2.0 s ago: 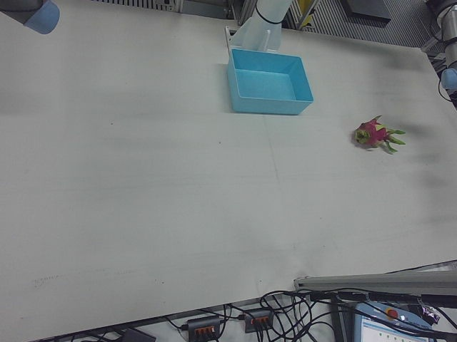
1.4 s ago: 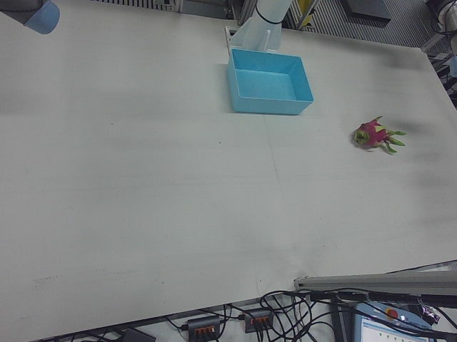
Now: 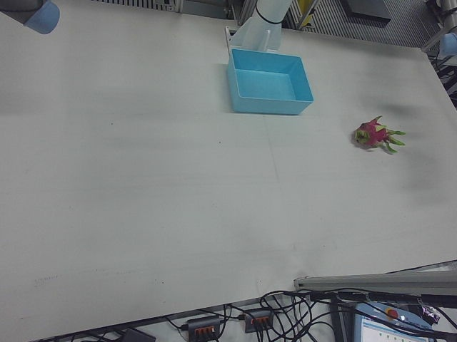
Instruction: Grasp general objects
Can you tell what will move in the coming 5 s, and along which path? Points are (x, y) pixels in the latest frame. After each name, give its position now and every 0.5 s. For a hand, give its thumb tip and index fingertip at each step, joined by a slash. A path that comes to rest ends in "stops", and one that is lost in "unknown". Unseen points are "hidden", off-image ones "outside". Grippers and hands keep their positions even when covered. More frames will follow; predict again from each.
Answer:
white five-fingered robot hand: outside outside outside outside (444, 108)/(446, 140) (435, 109)/(435, 141) (425, 110)/(424, 142) (408, 113)/(408, 147) (394, 115)/(392, 149) (385, 116)/(378, 149) (375, 116)/(364, 148)

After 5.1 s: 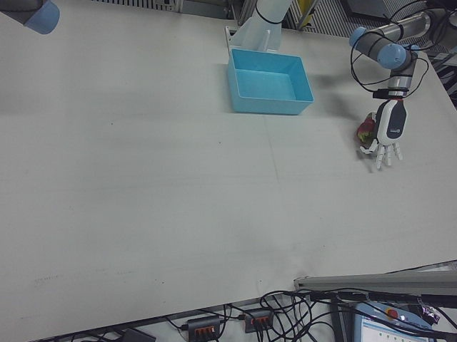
pink dragon fruit: (374, 132) (373, 130) (373, 129) (373, 128) (372, 127) (371, 125) (363, 119) (355, 111) (349, 98) (344, 84) (326, 65)
white five-fingered robot hand: (373, 116)/(361, 148) (371, 113)/(358, 147) (369, 112)/(360, 145) (368, 111)/(361, 143) (367, 109)/(361, 140) (367, 108)/(361, 137) (360, 100)/(355, 131) (353, 92)/(348, 125) (350, 81)/(338, 101) (347, 70)/(328, 78) (327, 51)/(309, 58)

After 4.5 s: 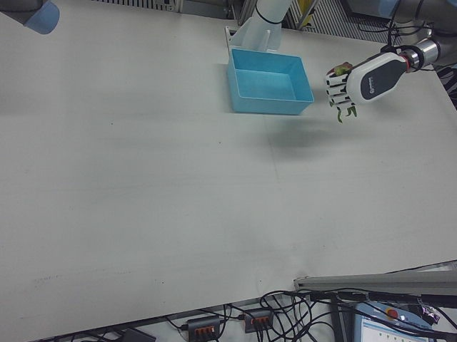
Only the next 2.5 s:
pink dragon fruit: (343, 83) (325, 64) (307, 45) (286, 64) (275, 82) (276, 82)
white five-fingered robot hand: (347, 69)/(328, 77) (326, 50)/(308, 57) (305, 31)/(288, 37) (296, 41)/(281, 55) (336, 78)/(323, 97) (388, 111)/(376, 128)

